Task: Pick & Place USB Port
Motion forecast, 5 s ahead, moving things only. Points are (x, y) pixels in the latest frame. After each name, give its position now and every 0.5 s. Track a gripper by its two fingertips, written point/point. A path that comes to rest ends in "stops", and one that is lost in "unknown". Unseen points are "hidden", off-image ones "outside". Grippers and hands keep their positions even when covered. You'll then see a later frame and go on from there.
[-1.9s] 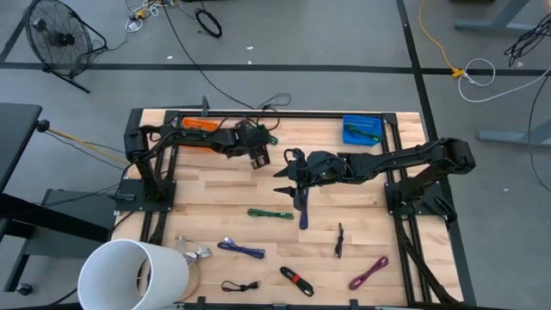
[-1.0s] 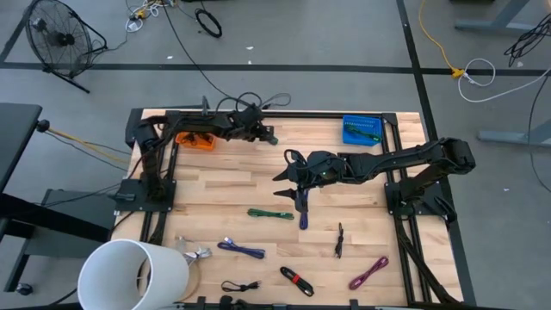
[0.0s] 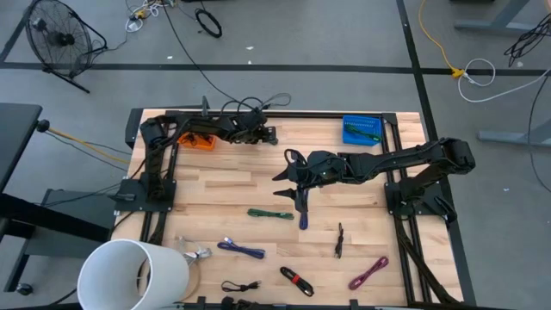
green bundled USB cable: (259, 133) (260, 135) (268, 140) (273, 144) (274, 146) (274, 146) (276, 144) (279, 142) (273, 139) (268, 162) (265, 174)
robot's left gripper: (260, 139)/(268, 138) (263, 138)/(264, 138) (268, 146)/(268, 146) (271, 143)/(271, 143) (265, 141)/(270, 144) (269, 146)/(277, 152) (269, 150)/(274, 153) (273, 149)/(274, 149) (264, 147)/(265, 148) (255, 171)/(255, 173) (253, 184)/(253, 185)
robot's right gripper: (274, 194)/(273, 181) (274, 194)/(273, 181) (274, 194)/(273, 181) (275, 194)/(274, 181) (275, 194)/(274, 181) (274, 194)/(273, 181) (274, 194)/(273, 181) (275, 194)/(274, 181) (275, 195)/(275, 182) (273, 193)/(272, 179) (267, 185)/(266, 171)

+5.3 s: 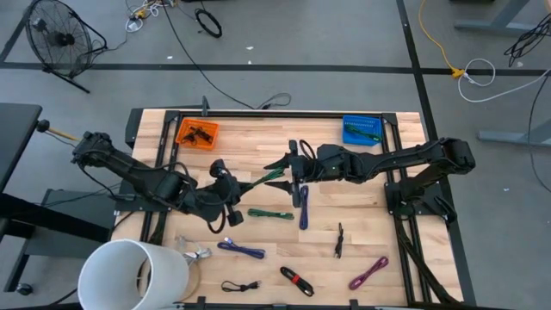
green bundled USB cable: (264, 179) (269, 177) (276, 165) (336, 133) hidden (362, 130) stops
robot's left gripper: (252, 185)/(252, 186) (252, 184)/(252, 186) (249, 180)/(251, 187) (249, 193)/(251, 200) (254, 200)/(256, 206) stops
robot's right gripper: (265, 183)/(265, 169) (265, 177)/(265, 176) (281, 164)/(281, 163) (332, 133)/(333, 132) (354, 123)/(355, 123) (359, 120)/(360, 119) (358, 120)/(359, 119) (358, 125)/(361, 124) (355, 126)/(362, 123) (342, 125)/(348, 122) (329, 175)/(332, 171)

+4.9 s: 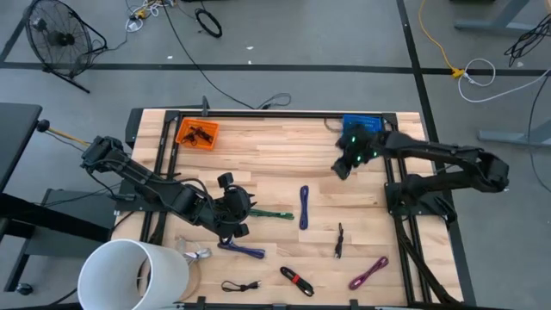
blue bundled USB cable: (304, 208) (304, 208) (304, 208) (303, 207) (300, 207) (296, 207) (306, 199) (311, 194) stops
robot's right gripper: (331, 170)/(334, 165) (322, 201)/(325, 196) (314, 211)/(317, 206) (305, 214)/(308, 209) (303, 213)/(306, 208) (303, 210)/(303, 209) (316, 193)/(316, 193) (315, 199)/(316, 197) (311, 203)/(316, 194) (312, 202)/(318, 193) (316, 201)/(319, 196)

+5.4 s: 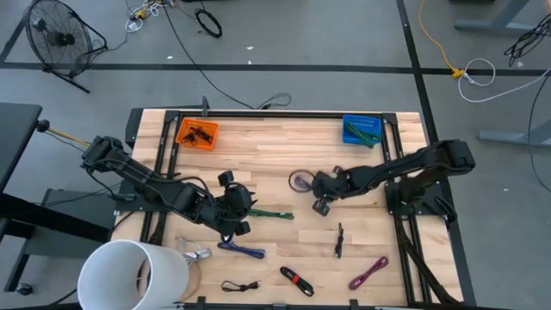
blue bundled USB cable: (312, 190) (343, 152) (356, 134) hidden hidden hidden hidden hidden hidden hidden (362, 133)
robot's left gripper: (255, 194)/(257, 200) (255, 194)/(257, 200) (255, 194)/(257, 200) (255, 194)/(257, 200) (255, 194)/(257, 200) (255, 193)/(257, 199) (255, 193)/(257, 199) (255, 193)/(257, 199) (255, 193)/(257, 199) (264, 203)/(264, 209) (264, 206)/(264, 218)
robot's right gripper: (320, 191)/(320, 190) (354, 153)/(354, 153) (367, 132)/(367, 132) (372, 127)/(372, 127) (375, 133)/(375, 133) (366, 135)/(367, 133) (364, 132)/(370, 125) (350, 145)/(355, 139) (322, 189)/(323, 182) (309, 203)/(309, 195) (309, 204)/(309, 196)

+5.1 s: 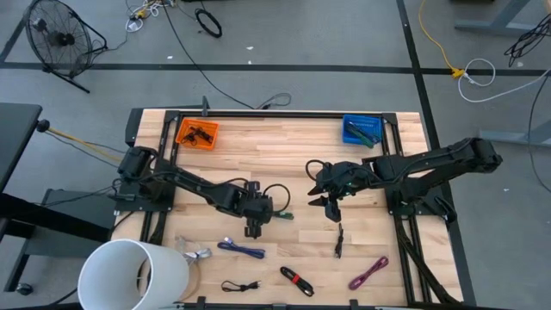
green bundled USB cable: (270, 214) (270, 214) (277, 201) (282, 182) (283, 175) (284, 174) (284, 174) (288, 170) (319, 155) (350, 140) (381, 126)
robot's left gripper: (263, 205)/(263, 217) (262, 206)/(263, 218) (268, 203)/(268, 205) (274, 176)/(275, 178) (278, 178)/(279, 179) (279, 175)/(280, 177) (280, 175)/(280, 177) (284, 172)/(285, 176) (275, 174)/(276, 181) stops
robot's right gripper: (309, 204)/(309, 195) (309, 204)/(309, 195) (309, 201)/(309, 192) (305, 200)/(305, 191) (293, 178)/(293, 167) (295, 180)/(294, 168) (297, 178)/(295, 166) (291, 165)/(291, 164) (318, 138)/(318, 137) (357, 117)/(357, 117) (379, 120)/(379, 120)

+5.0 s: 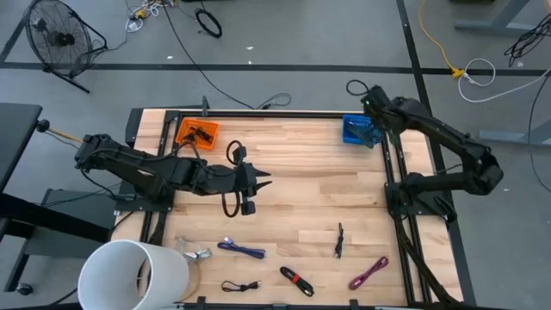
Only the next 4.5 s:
green bundled USB cable: (381, 126) (373, 130) (367, 129) stops
robot's left gripper: (271, 175)/(272, 182) (270, 177)/(271, 183) (270, 175)/(271, 182) (269, 175)/(270, 181) (268, 175)/(270, 181) (247, 192)/(248, 198) (243, 218)/(242, 224) (237, 241)/(236, 247) (238, 242)/(237, 251) (241, 244)/(241, 247)
robot's right gripper: (379, 120)/(379, 120) (369, 122)/(369, 122) (361, 122)/(361, 122) (356, 124)/(359, 121) (350, 123)/(354, 119) (303, 158)/(304, 154) (282, 203)/(281, 196) stops

